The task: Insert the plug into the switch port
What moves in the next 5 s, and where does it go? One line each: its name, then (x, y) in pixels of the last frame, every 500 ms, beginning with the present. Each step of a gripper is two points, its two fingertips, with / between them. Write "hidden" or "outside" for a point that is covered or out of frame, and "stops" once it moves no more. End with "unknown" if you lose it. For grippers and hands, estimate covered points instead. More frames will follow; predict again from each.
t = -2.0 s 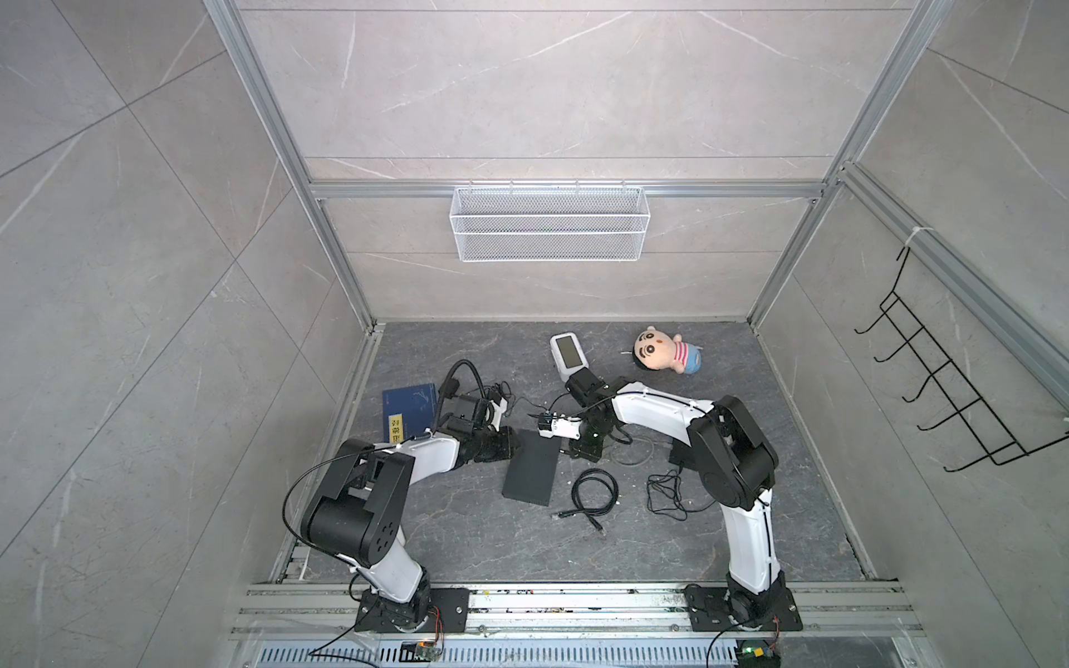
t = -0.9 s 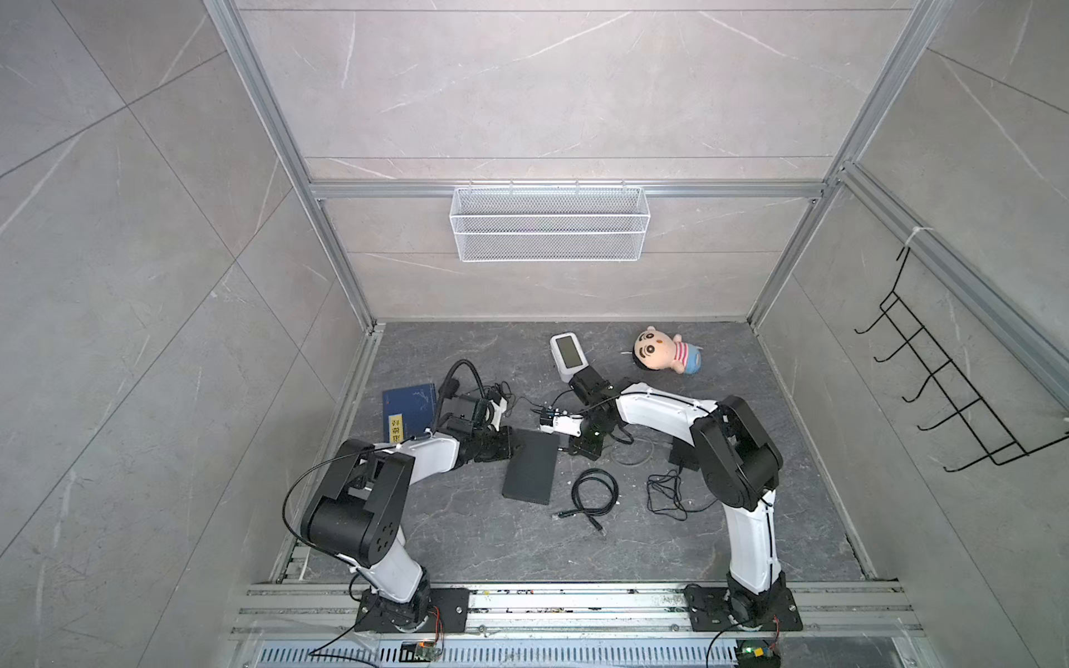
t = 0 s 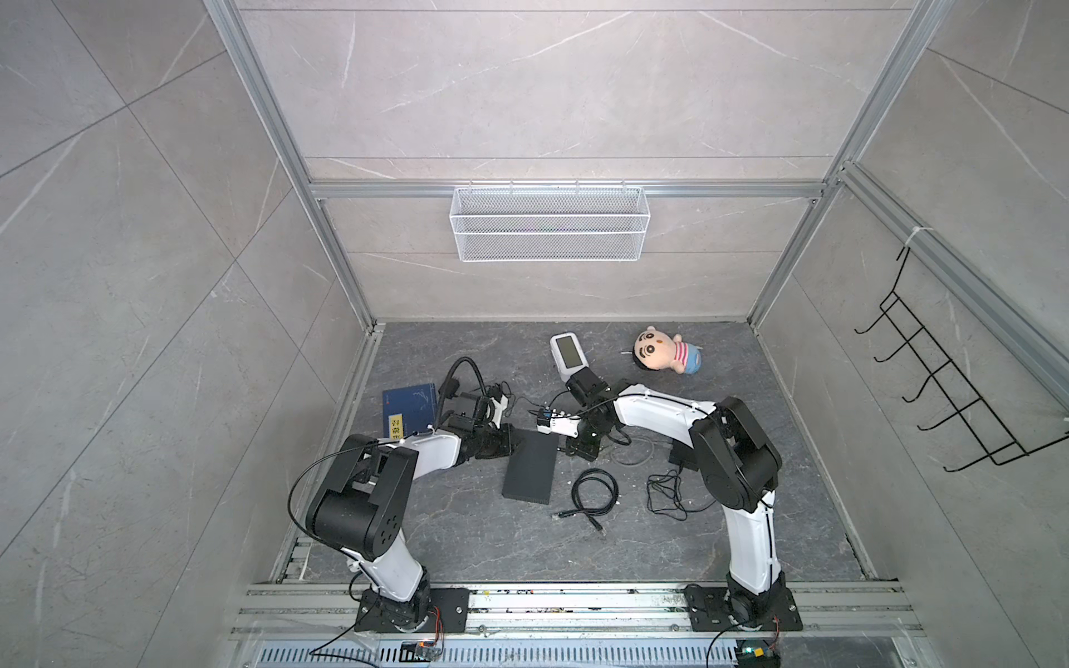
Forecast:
left gripper: (513, 453)/(515, 431) (517, 446)/(518, 425) (519, 441)/(521, 419) (519, 443)/(519, 421) (517, 445)/(515, 422) (517, 452)/(514, 429) (543, 486)/(546, 472) (565, 544)/(573, 536) (569, 539)/(577, 531) (572, 522)/(579, 515) (584, 527)/(590, 519)
right gripper: (563, 449)/(570, 454) (565, 445)/(571, 450) (564, 441)/(571, 447) (563, 439)/(570, 446) (557, 431)/(564, 438) (558, 415)/(565, 423) (579, 415)/(587, 425) (608, 417)/(616, 429) stops

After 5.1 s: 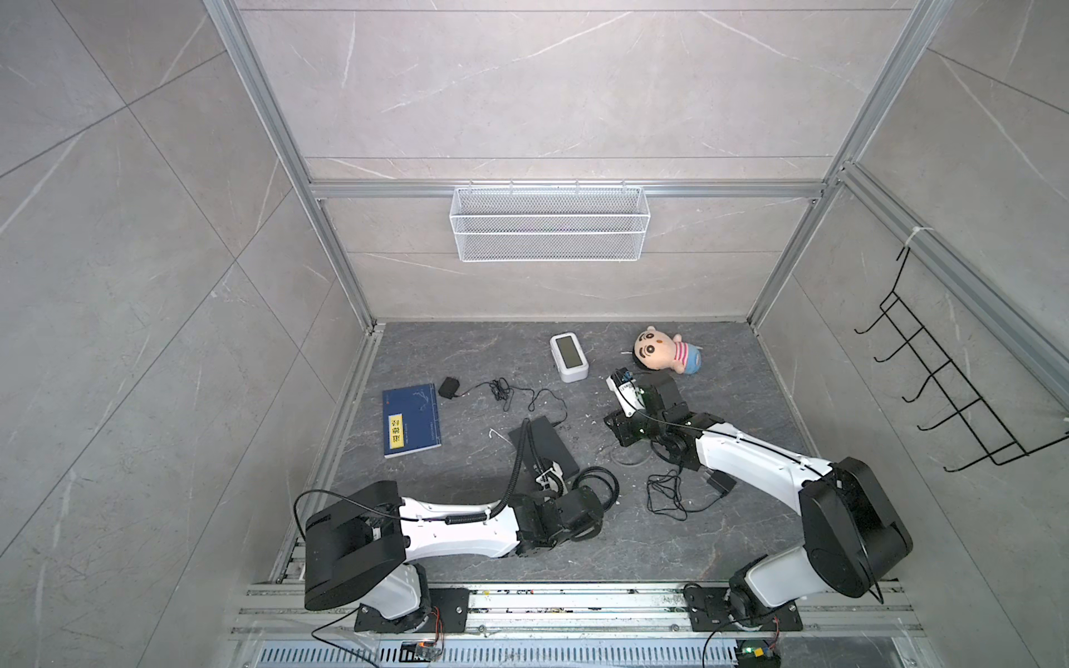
coiled black ethernet cable: (593, 493) (593, 493) (593, 493) (594, 494) (564, 488) (515, 483) (512, 496) (518, 497) (514, 498) (521, 500) (526, 500)
left gripper: (586, 529)/(593, 521) (589, 532)/(595, 524) (590, 533)/(596, 524) (580, 526)/(586, 517) (545, 499)/(552, 492) (508, 470)/(515, 464) (510, 479)/(518, 473) (515, 482)/(523, 476) stops
right gripper: (605, 421)/(613, 433) (602, 422)/(610, 434) (600, 424)/(608, 434) (598, 424)/(607, 434) (594, 425)/(603, 435) (577, 422)/(584, 431) (553, 421)/(557, 430) (546, 435)/(548, 445) (542, 440)/(544, 450) stops

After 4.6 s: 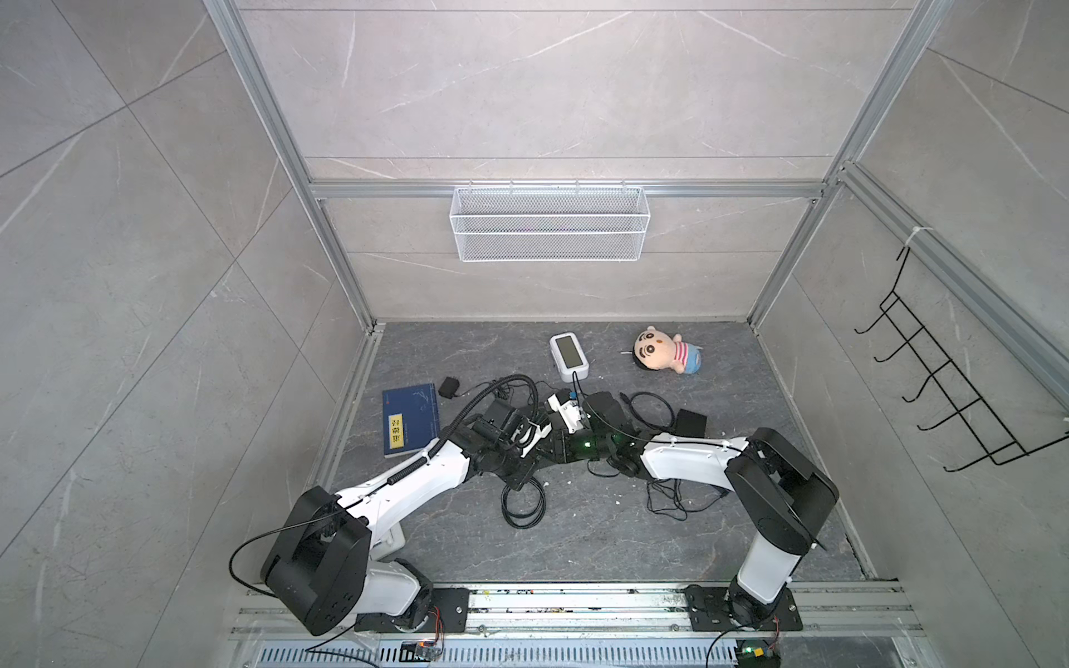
coiled black ethernet cable: (523, 501) (527, 500) (525, 498) (520, 494) (524, 498) (521, 499) (530, 499) (539, 499) (549, 501) stops

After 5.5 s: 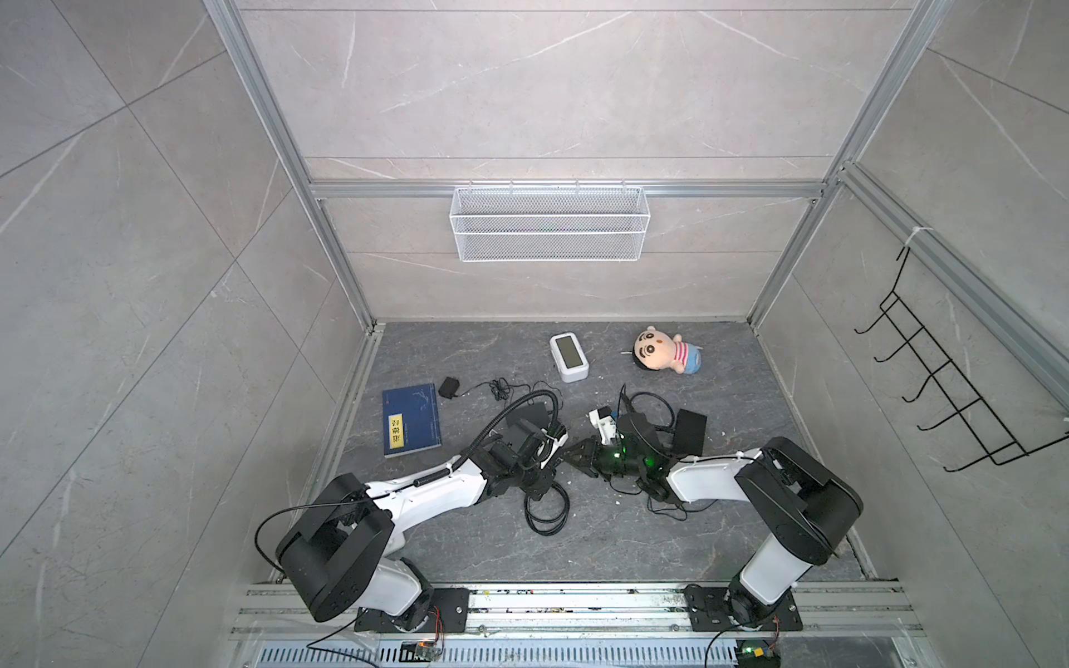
dark grey network switch: (534, 436) (534, 436) (534, 438) (549, 439) (564, 440) stops
coiled black ethernet cable: (546, 506) (544, 505) (494, 483) (515, 489) (536, 495) (552, 506) (558, 520) (557, 514) (551, 508) (544, 501) (541, 496)
left gripper: (536, 496)/(545, 489) (533, 493)/(541, 486) (486, 466)/(494, 461) (508, 468)/(516, 463) (530, 470)/(538, 465) (545, 479)/(553, 472) (547, 491)/(557, 485) (539, 488)/(551, 483) (536, 486)/(547, 481) stops
right gripper: (560, 451)/(561, 458) (560, 450)/(562, 457) (568, 439)/(570, 444) (581, 434)/(583, 440) (594, 429)/(597, 437) (595, 415)/(598, 424) (584, 405)/(588, 413) (579, 408)/(582, 417) (571, 419)/(574, 428) (563, 429)/(565, 439) (556, 441)/(558, 451)

